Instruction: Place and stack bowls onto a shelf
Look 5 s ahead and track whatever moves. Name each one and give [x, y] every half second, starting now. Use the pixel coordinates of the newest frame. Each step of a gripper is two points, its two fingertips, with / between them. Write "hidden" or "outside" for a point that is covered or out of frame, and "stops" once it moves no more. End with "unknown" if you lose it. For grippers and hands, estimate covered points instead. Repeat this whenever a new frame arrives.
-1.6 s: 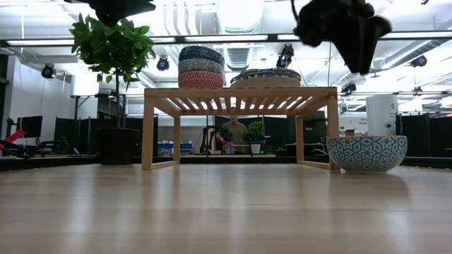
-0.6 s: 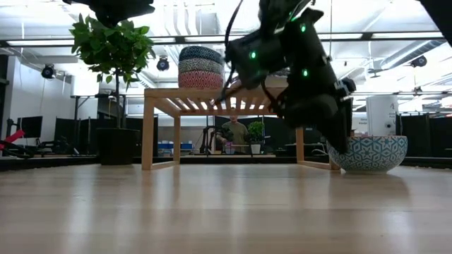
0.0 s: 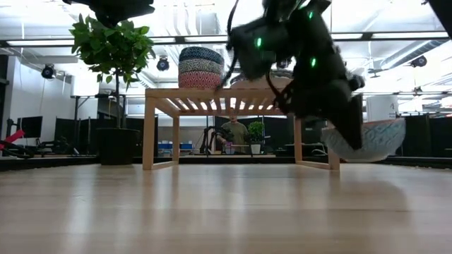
teal patterned bowl: [364, 140] hidden hidden hidden [210, 42] [206, 47] [206, 48] [205, 46] [207, 46] [207, 50] [206, 52]
robot's left gripper: [153, 8]/[151, 0] [151, 11]/[150, 4] [134, 16]/[133, 8] [132, 17]/[130, 9] [132, 18]/[130, 10] stops
robot's right gripper: [360, 149]/[360, 149] [262, 18]/[262, 19] outside [210, 26]/[209, 26] [217, 51]/[217, 50] [218, 51]/[216, 49] [221, 52]/[219, 49] [213, 46]/[212, 44] [212, 46]/[212, 44] [212, 46]/[211, 42] [205, 37]/[206, 32]

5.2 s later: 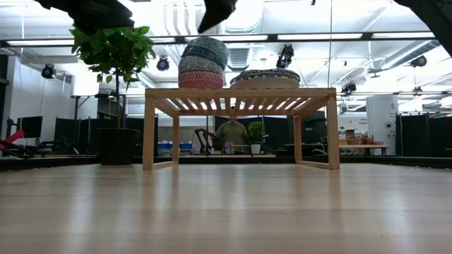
robot's left gripper: [132, 21]/[131, 14] [132, 22]/[131, 14] [131, 25]/[130, 19] [131, 25]/[130, 18] [131, 26]/[130, 19] [131, 28]/[129, 21] [131, 28]/[130, 22] [133, 32]/[132, 27] [134, 34]/[133, 30] [136, 31]/[135, 26] [136, 31]/[135, 25]
robot's right gripper: [201, 31]/[203, 27] [194, 9]/[195, 10] [204, 15]/[204, 15] [217, 24]/[217, 24] [211, 39]/[211, 39] [210, 15]/[210, 15] [226, 23]/[226, 23] [276, 49]/[276, 49] outside outside outside

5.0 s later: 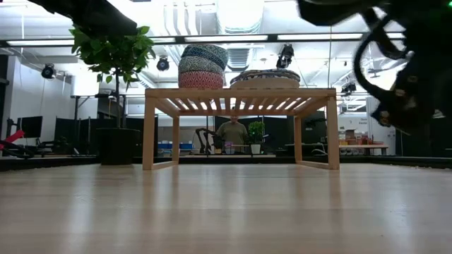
white bowl with patterned rim: hidden [395, 92] [249, 17] hidden [252, 33] [261, 52] [259, 60] [258, 62] [258, 62] [253, 67] [252, 68]
robot's right gripper: outside [402, 42]/[402, 42] outside outside [262, 42]/[262, 42] [266, 52]/[266, 51] [265, 53]/[265, 51] [261, 38]/[268, 39] [250, 26]/[250, 26] [249, 58]/[249, 58] [232, 42]/[232, 42]

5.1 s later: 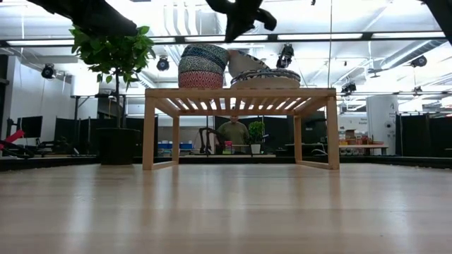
white bowl with patterned rim: [252, 68] [254, 71] [254, 71] [254, 71] [254, 71] [258, 66] [268, 67] [267, 68] [267, 68] [267, 68] [272, 76]
robot's left gripper: [136, 31]/[134, 27] [134, 32]/[133, 27] [130, 40]/[128, 36] [130, 40]/[129, 37] [130, 40]/[128, 37] [129, 41]/[128, 38] [129, 41]/[129, 38] [128, 44]/[129, 40] [127, 52]/[131, 46] [132, 52]/[136, 47] [132, 53]/[137, 48]
robot's right gripper: [227, 41]/[227, 41] [229, 54]/[229, 54] [236, 49]/[236, 49] [233, 50]/[242, 53] [236, 62]/[242, 62] [246, 57]/[246, 57] [256, 56]/[257, 56] [254, 57]/[260, 55] [251, 14]/[254, 16] [250, 38]/[250, 38] [256, 57]/[256, 57]

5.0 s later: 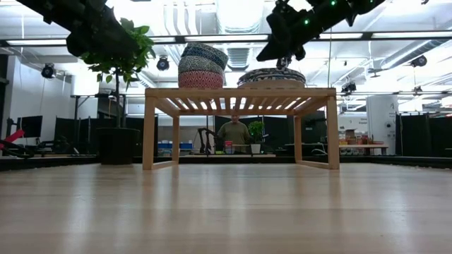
robot's left gripper: [132, 53]/[137, 48] [113, 71]/[119, 69] [122, 30]/[120, 28] [115, 53]/[115, 53] [116, 77]/[116, 77] [120, 90]/[120, 90] [120, 101]/[120, 101] stops
robot's right gripper: [256, 57]/[256, 57] [269, 44]/[269, 44] [306, 45]/[306, 45] [321, 58]/[321, 58] [322, 65]/[322, 65] [324, 60]/[324, 60] [331, 58]/[331, 58] [328, 90]/[328, 90] stops

